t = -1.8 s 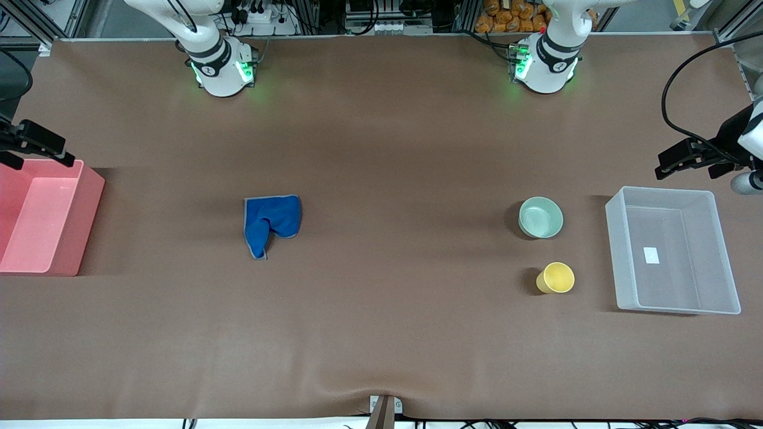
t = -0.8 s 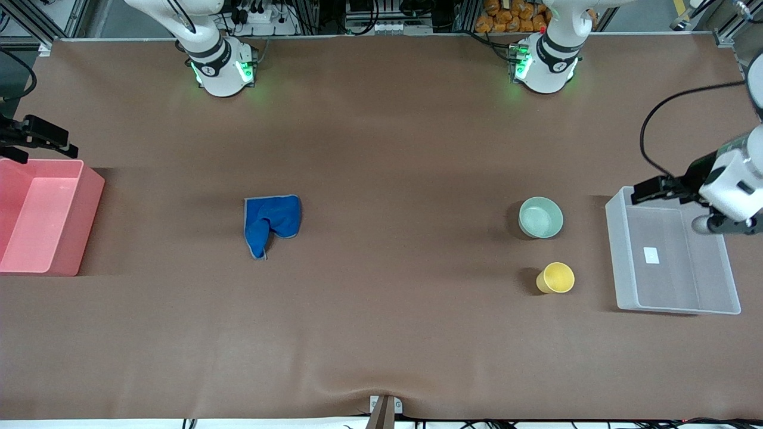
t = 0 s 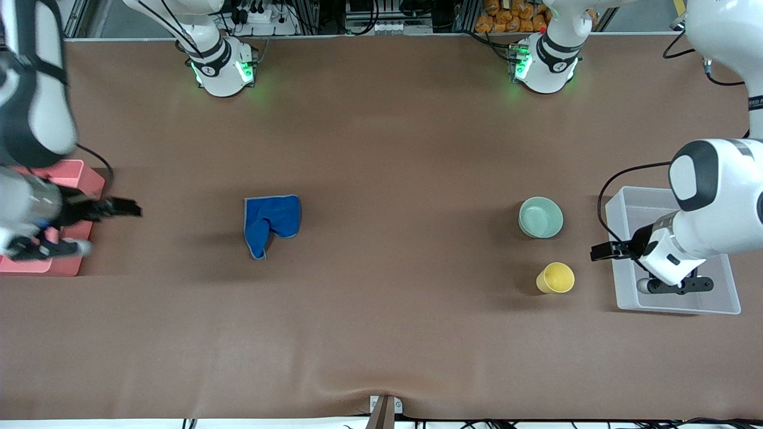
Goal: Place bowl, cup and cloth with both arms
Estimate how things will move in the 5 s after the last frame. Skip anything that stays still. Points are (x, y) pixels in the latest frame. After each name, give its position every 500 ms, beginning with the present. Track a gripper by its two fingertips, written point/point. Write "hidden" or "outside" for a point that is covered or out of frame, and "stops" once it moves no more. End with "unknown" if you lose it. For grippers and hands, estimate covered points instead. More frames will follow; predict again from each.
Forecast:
blue cloth: (271, 223) (271, 223) (271, 223) (271, 223) (268, 226) (262, 232) (257, 238) (225, 235) (160, 214) (106, 200) (78, 199)
yellow cup: (556, 279) (556, 279) (556, 279) (557, 285) (580, 283) (623, 268) (665, 253) (665, 263) (656, 274) stops
robot's left gripper: (594, 258)/(629, 256) (576, 279)/(608, 277) (562, 286)/(587, 284) (567, 286)/(572, 286) (579, 291)/(580, 290) (631, 275)/(632, 275) (681, 256)/(682, 256) (684, 266)/(685, 266) (670, 276)/(671, 276) (666, 280)/(667, 280) (658, 284)/(664, 285)
robot's right gripper: (103, 218)/(141, 213) (187, 245)/(217, 255) (216, 236)/(243, 248) (238, 228)/(261, 246) (252, 220)/(273, 238) (255, 229)/(261, 234) (239, 239)/(240, 239) (218, 234)/(219, 235) (140, 203)/(141, 203) (57, 192)/(58, 193) (35, 192)/(36, 192)

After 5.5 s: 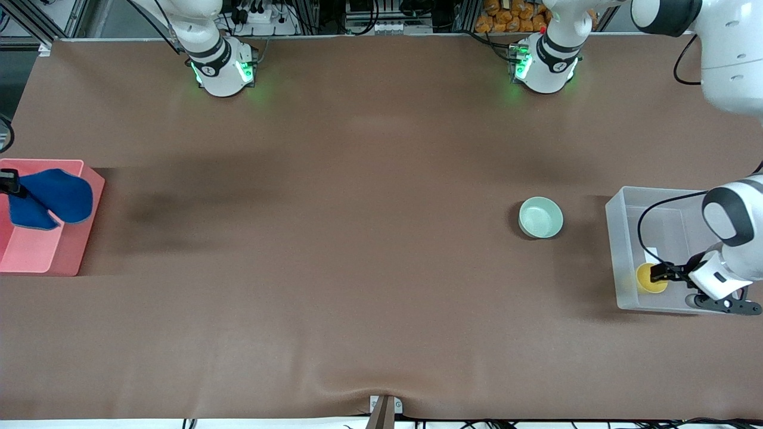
blue cloth: (50, 198) (36, 196) (35, 202) (33, 215) (30, 219) (24, 227) (25, 226) (32, 226) (39, 225) (41, 230) (42, 235)
mint green bowl: (540, 218) (540, 218) (540, 218) (540, 218) (540, 218) (540, 218) (543, 229) (596, 227) (652, 223) (670, 220) (668, 224)
robot's left gripper: (654, 279)/(686, 284) (659, 252)/(698, 257) (608, 238)/(645, 238) (571, 232)/(605, 232) (555, 224)/(587, 223) (549, 225)/(571, 224) (559, 230)/(561, 230) (587, 239)/(588, 239) (670, 224)/(671, 224) (694, 218)/(695, 218) (691, 224)/(692, 224)
robot's right gripper: (24, 194)/(25, 194) (9, 193)/(11, 193) (15, 192)/(16, 192) (4, 216)/(5, 216) (1, 216)/(1, 216) outside outside (20, 229)/(21, 229) (26, 228)/(27, 227) (25, 234)/(38, 224) (19, 243)/(46, 226)

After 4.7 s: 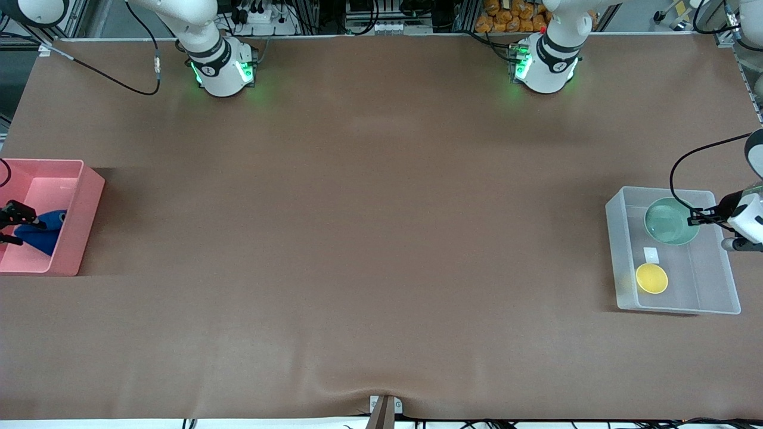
robot's left gripper: (690, 222)/(691, 222) (686, 227)/(688, 227) (681, 229)/(683, 229) (667, 236)/(693, 240) (680, 237)/(719, 241) (658, 233)/(697, 230) (670, 195)/(714, 193) (663, 152)/(710, 153) (674, 184)/(723, 184) stops
robot's right gripper: (23, 241)/(44, 227) (18, 239)/(45, 223) (2, 228)/(39, 221) (13, 189)/(57, 190) (43, 157)/(89, 164) (33, 160)/(80, 160) (27, 160)/(76, 161) stops

